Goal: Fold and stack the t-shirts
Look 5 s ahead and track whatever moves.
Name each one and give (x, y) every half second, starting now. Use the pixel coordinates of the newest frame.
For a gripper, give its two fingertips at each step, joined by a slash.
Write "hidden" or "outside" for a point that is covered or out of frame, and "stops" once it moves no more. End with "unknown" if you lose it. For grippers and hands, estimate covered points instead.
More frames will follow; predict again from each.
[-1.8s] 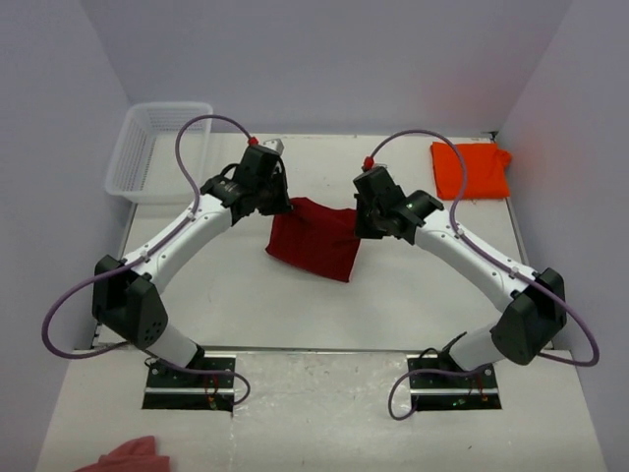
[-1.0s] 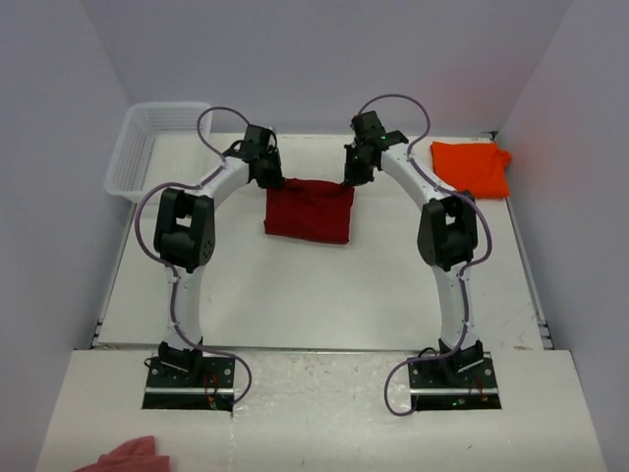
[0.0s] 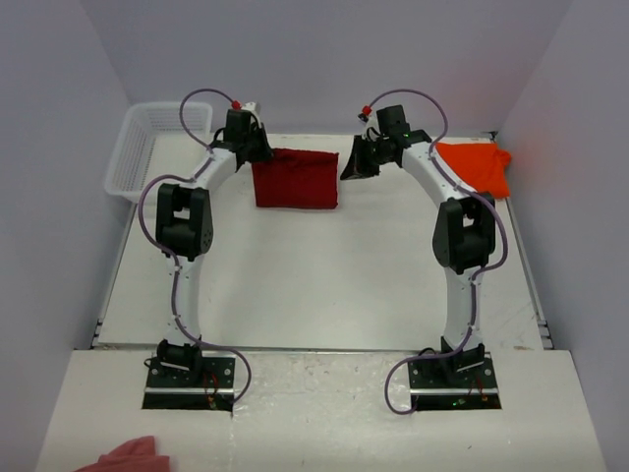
dark red t-shirt: (296, 179) (296, 179) (296, 179) (297, 181) (311, 224) (316, 283) (317, 287) (317, 286) (316, 284) stops
robot's left gripper: (274, 155)/(274, 155) (256, 163)/(282, 157) (298, 141)/(298, 141) (306, 174)/(306, 174) (327, 220)/(327, 220) (325, 273)/(325, 273) (331, 274)/(331, 274) (324, 260)/(324, 260) (306, 252)/(312, 252) (276, 230)/(287, 230) (284, 240)/(295, 240)
robot's right gripper: (342, 178)/(342, 178) (329, 203)/(329, 203) (336, 211)/(336, 211) (340, 210)/(340, 210) (354, 220)/(354, 220) (375, 254)/(385, 257) (370, 264)/(380, 266) (362, 267)/(368, 268) (361, 259)/(361, 259) (352, 249)/(352, 249) (353, 252)/(353, 252)

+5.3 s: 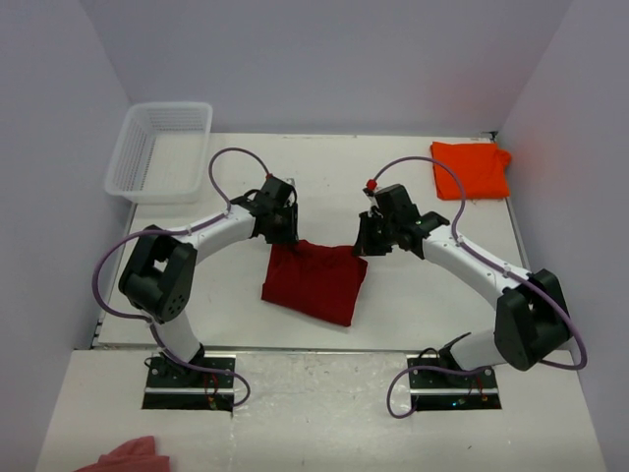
dark red t-shirt: (314, 281) (313, 279) (312, 276) (310, 275) (312, 275) (312, 272) (312, 270) stops
robot's left gripper: (287, 242)/(297, 241) (294, 244)/(294, 244) (278, 229)/(278, 229) (268, 235)/(268, 235) (279, 233)/(279, 233) (278, 228)/(278, 228) (275, 229)/(275, 229) (274, 228)/(274, 228) (245, 206)/(254, 205) (291, 226)/(291, 226) (304, 252)/(304, 252)
robot's right gripper: (353, 253)/(353, 253) (353, 251)/(353, 251) (355, 249)/(355, 249) (357, 246)/(357, 246) (348, 244)/(348, 244) (356, 244)/(356, 244) (358, 247)/(358, 247) (359, 248)/(359, 248) (365, 235)/(384, 236) (354, 239)/(354, 239) (319, 271)/(319, 271)

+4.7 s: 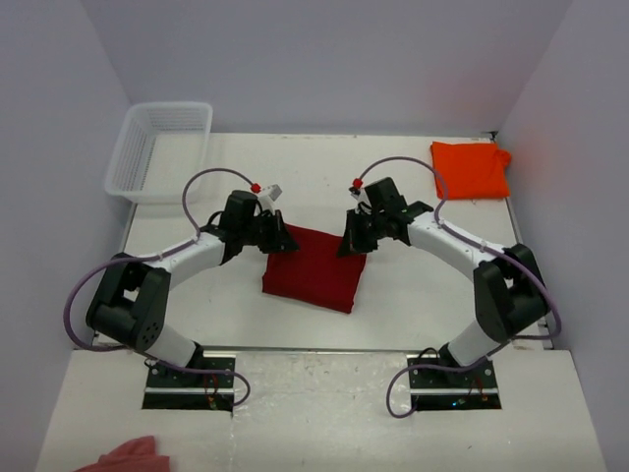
robot's left gripper: (299, 247)/(299, 247) (303, 260)/(303, 260) (295, 280)/(295, 280) (294, 283)/(294, 283) (290, 279)/(290, 279) (291, 274)/(291, 274) (287, 296)/(287, 296) (287, 293)/(287, 293) (293, 246)/(293, 246) (283, 248)/(283, 248) (271, 250)/(271, 250)
robot's right gripper: (338, 254)/(338, 254) (313, 276)/(313, 276) (316, 297)/(316, 297) (314, 301)/(314, 301) (327, 288)/(327, 288) (320, 266)/(320, 266) (321, 282)/(321, 282) (325, 281)/(325, 281) (334, 251)/(334, 251) (337, 271)/(337, 271) (342, 267)/(342, 267)

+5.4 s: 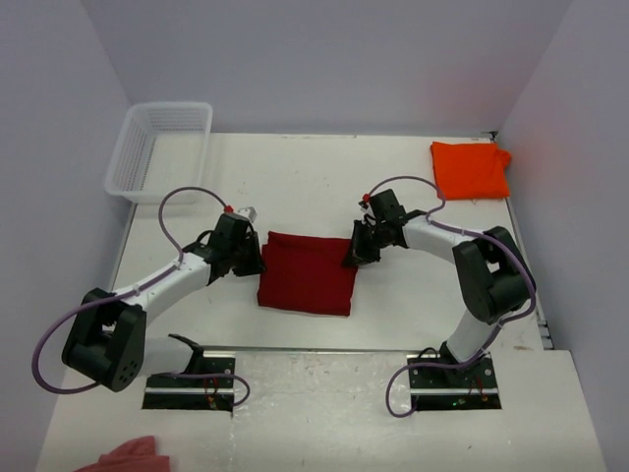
dark red t-shirt: (307, 274) (305, 276) (305, 276) (305, 276) (305, 276) (305, 276) (305, 276) (304, 277) (303, 276) (307, 259) (331, 230)
robot's left gripper: (266, 268)/(266, 268) (262, 289)/(262, 289) (251, 281)/(251, 281) (257, 262)/(257, 262) (281, 261)/(281, 261) (278, 282)/(278, 282) (278, 283)/(278, 283) (278, 283)/(278, 283) (278, 283)/(278, 283) (275, 271)/(275, 271) (274, 272)/(274, 272)
robot's right gripper: (342, 265)/(342, 265) (340, 275)/(340, 275) (344, 273)/(344, 273) (341, 254)/(365, 257) (345, 282)/(366, 286) (342, 283)/(362, 288) (339, 281)/(358, 287) (321, 285)/(335, 290) (328, 287)/(329, 288) (334, 265)/(335, 265) (351, 225)/(353, 225)

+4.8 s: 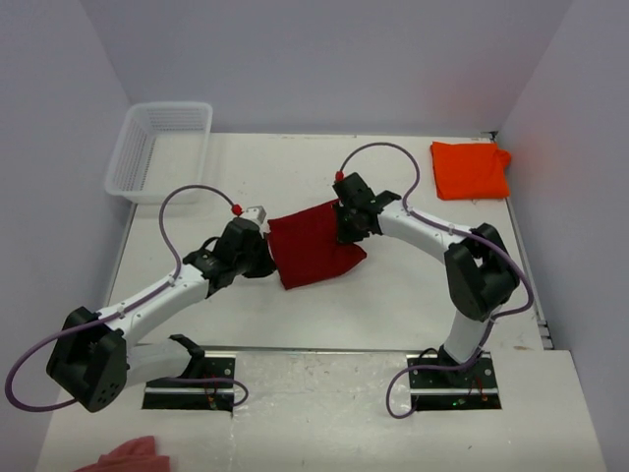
dark red t-shirt: (313, 245) (350, 214) (387, 183) (415, 162) (429, 152) (440, 147) (446, 154) (448, 161) (452, 162) (456, 162) (458, 160)
robot's left gripper: (275, 266)/(275, 266) (274, 280)/(274, 280) (276, 285)/(276, 285) (279, 288)/(279, 288) (281, 290)/(281, 290) (283, 289)/(283, 289) (284, 289)/(284, 289) (288, 288)/(288, 288) stops
robot's right gripper: (341, 241)/(342, 241) (374, 202)/(375, 202) (410, 175)/(411, 174) (434, 153)/(435, 152) (444, 136)/(445, 136) (448, 133)/(449, 132) (458, 141)/(459, 141) (474, 150)/(476, 150) stops

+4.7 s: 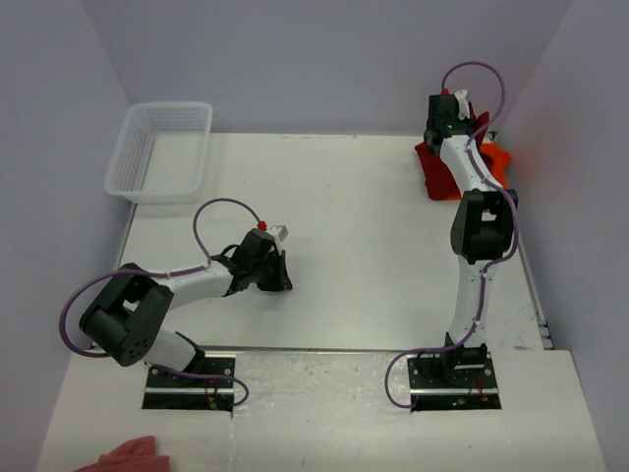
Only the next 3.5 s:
dark red t-shirt: (457, 160) (458, 160) (460, 159) (464, 159) (469, 164) (476, 169) stops
robot's left gripper: (291, 287)/(291, 287) (293, 287)/(293, 287) (294, 287)/(294, 287) (294, 287)/(294, 287) (295, 287)/(295, 287) (298, 288)/(298, 288) (295, 289)/(295, 289) (275, 272)/(279, 272)
robot's right gripper: (478, 150)/(479, 150) (479, 148)/(480, 148) (481, 145)/(483, 145) (490, 147)/(491, 147) (492, 164)/(493, 164) (485, 164)/(510, 158) (451, 118)/(481, 115) (378, 173)/(414, 171)

